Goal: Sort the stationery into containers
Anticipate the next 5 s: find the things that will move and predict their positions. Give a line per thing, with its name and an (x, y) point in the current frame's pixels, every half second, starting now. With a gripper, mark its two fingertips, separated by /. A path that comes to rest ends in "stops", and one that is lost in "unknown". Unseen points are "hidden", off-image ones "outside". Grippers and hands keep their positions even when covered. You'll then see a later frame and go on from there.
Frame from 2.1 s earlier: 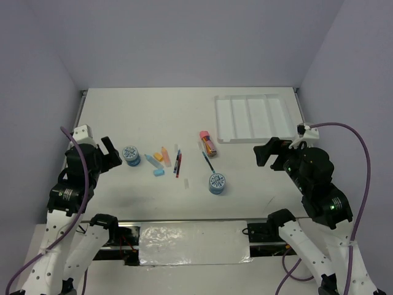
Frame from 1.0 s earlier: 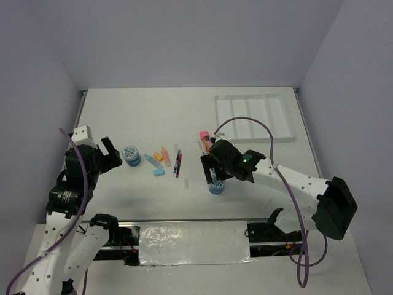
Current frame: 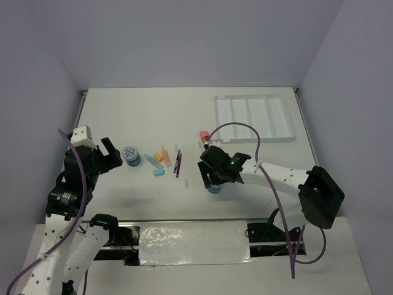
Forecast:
blue jar with patterned lid: (214, 183) (218, 177) (253, 131) (277, 96) (277, 95) (277, 100) (278, 104) stops
robot's left gripper: (95, 158)/(117, 151) (95, 158)/(118, 151) (95, 158)/(118, 151) (98, 158)/(120, 152) (97, 158)/(120, 152) (98, 158)/(121, 152) (98, 158)/(120, 152) (71, 171)/(92, 155) (59, 178)/(78, 158) stops
robot's right gripper: (207, 183)/(223, 178) (209, 184)/(223, 179) (255, 119)/(270, 125) (275, 94)/(286, 103) (273, 87)/(284, 94) (273, 96)/(286, 104) (269, 91)/(284, 100) (144, 126)/(163, 116) (125, 159)/(138, 145) (123, 160)/(134, 147) (125, 160)/(134, 149)

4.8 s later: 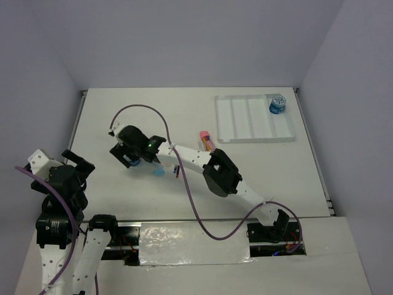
blue jar with patterned lid: (131, 156) (129, 166) (235, 103) (277, 111) (282, 118) stops
robot's left gripper: (61, 176)/(80, 158) (61, 176)/(80, 158) (69, 168)/(90, 153) (76, 164)/(98, 150) (79, 163)/(101, 150) (81, 162)/(103, 150) (83, 162)/(104, 150) (89, 160)/(111, 150) stops
robot's right gripper: (123, 161)/(135, 148) (124, 166)/(132, 156) (231, 65)/(246, 69) (274, 103)/(287, 109) (279, 111)/(292, 117) (275, 107)/(292, 114) (247, 102)/(266, 106) (187, 159)/(197, 156) (163, 155)/(171, 151) (163, 157)/(172, 152) (179, 163)/(186, 161)

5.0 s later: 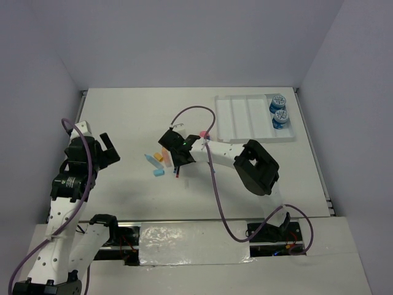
red pen: (179, 165) (179, 165) (179, 165) (179, 165) (181, 164) (191, 154) (209, 158) (234, 177) (236, 181) (236, 180) (232, 180)
robot's left gripper: (91, 159)/(113, 150) (91, 159)/(113, 150) (92, 159)/(114, 150) (92, 158)/(114, 150) (92, 158)/(114, 150) (93, 158)/(115, 150) (150, 167)/(170, 163) (179, 178)/(197, 175) (181, 181)/(196, 179) (182, 183)/(190, 181) (185, 182)/(187, 182)
robot's right gripper: (179, 162)/(186, 160) (180, 161)/(184, 161) (179, 162)/(182, 162) (178, 164)/(181, 163) (180, 163)/(181, 163) (186, 154)/(187, 154) (224, 160)/(225, 160) (238, 176)/(239, 176) (235, 177)/(236, 177) (235, 177)/(236, 177) (230, 176)/(231, 176)

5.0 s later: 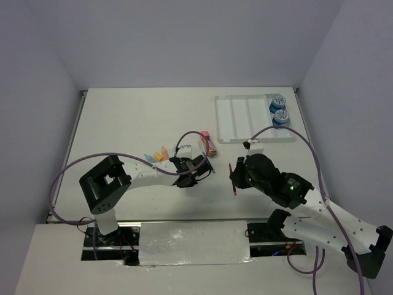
red pen: (233, 179) (223, 183) (207, 183) (201, 182) (203, 177) (204, 173) (204, 170) (202, 166) (199, 159) (199, 159) (198, 156)
clear pen cap: hidden hidden (195, 144) (201, 143) (201, 145) (202, 146) (202, 146) (201, 145) (198, 141) (198, 140) (197, 138)
robot's left gripper: (185, 182)/(187, 182) (184, 175)/(186, 175) (193, 144)/(195, 144) (200, 142)/(201, 142) (200, 144)/(201, 144) (201, 144)/(202, 145) (202, 145)/(203, 146) (200, 144)/(202, 144) stops
robot's right gripper: (231, 176)/(232, 176) (220, 182)/(221, 182) (206, 180)/(206, 179) (199, 180)/(199, 179) (201, 174)/(202, 174) (203, 169)/(203, 168) (201, 166)/(202, 166) (200, 161)/(201, 161) (198, 157)/(198, 156) stops

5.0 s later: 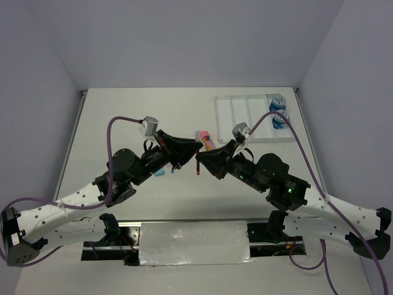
red pen: (198, 156) (197, 156) (197, 157) (191, 159) (188, 161) (189, 161) (190, 160) (189, 158) (188, 154) stops
clear pen cap: (197, 138) (195, 137) (192, 136) (188, 141) (187, 145) (188, 147) (188, 144) (187, 142) (186, 138) hidden hidden
robot's left gripper: (200, 142)/(202, 144) (200, 144)/(201, 145) (201, 146)/(201, 147) (198, 152)/(198, 152) (194, 154)/(195, 154) (196, 155)/(196, 156) (190, 142)/(199, 165) (176, 129)/(191, 147) (171, 110)/(188, 119) (183, 121)/(198, 126) (189, 124)/(195, 126)
robot's right gripper: (196, 155)/(197, 154) (195, 154)/(196, 154) (195, 154)/(196, 154) (191, 160)/(196, 153) (181, 171)/(185, 161) (178, 167)/(178, 165) (178, 165)/(178, 164) (178, 162)/(179, 161) (178, 158)/(179, 157) (178, 157)/(179, 156) (178, 154)/(179, 153)

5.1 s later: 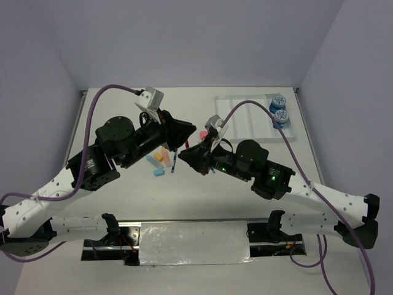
red pen: (189, 151) (190, 148) (183, 137) (186, 142) (184, 158) (189, 156) (186, 159) (178, 164) (165, 168) (169, 167) (173, 167)
clear pen cap: hidden hidden hidden hidden hidden (192, 140) (187, 144) (175, 150) (156, 155) (161, 154) (166, 153)
robot's left gripper: (191, 124)/(195, 126) (195, 125)/(197, 126) (189, 116)/(191, 117) (189, 117)/(191, 118) (190, 136)/(192, 138) (180, 136)/(194, 151) (185, 138)/(196, 152) (188, 149)/(189, 152) (170, 154)/(171, 157) (177, 154)/(178, 157) (170, 138)/(178, 153)
robot's right gripper: (178, 154)/(179, 153) (181, 153)/(182, 152) (176, 142)/(177, 141) (179, 147)/(180, 146) (174, 165)/(174, 164) (177, 161)/(178, 160) (176, 167)/(176, 166) (174, 178)/(175, 169) (173, 183)/(172, 174) (163, 172)/(163, 172) (166, 169)/(166, 167)

